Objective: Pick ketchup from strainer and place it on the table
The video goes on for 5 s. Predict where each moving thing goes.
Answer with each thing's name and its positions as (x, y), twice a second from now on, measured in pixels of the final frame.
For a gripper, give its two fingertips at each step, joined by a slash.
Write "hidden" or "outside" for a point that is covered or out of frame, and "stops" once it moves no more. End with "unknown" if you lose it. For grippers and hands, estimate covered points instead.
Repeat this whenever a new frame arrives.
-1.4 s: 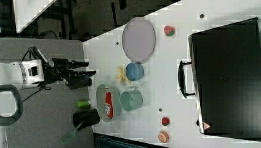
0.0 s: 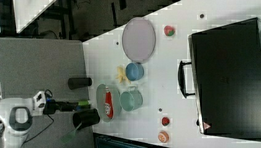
red ketchup bottle: (109, 104) (109, 104) (109, 104) (109, 104) (106, 103) (103, 103) (84, 98) (99, 83) (126, 81) (152, 81) (156, 82)
black robot gripper: (84, 105)/(91, 107) (91, 106)/(98, 107) (98, 106)/(105, 107) (105, 106)/(112, 107) (103, 106)/(111, 107) (101, 106)/(109, 107) (82, 102)/(90, 102) (97, 87)/(106, 86) (123, 86)/(133, 86) (149, 87)/(160, 86) (138, 83)/(150, 84)

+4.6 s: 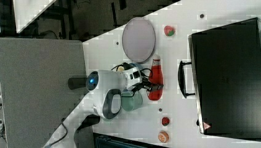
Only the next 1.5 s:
red ketchup bottle: (155, 81) (156, 83) (157, 85) (158, 87)
black robot gripper: (152, 87)/(163, 86) (136, 82)/(147, 84) (117, 75)/(129, 80) (98, 68)/(110, 77)

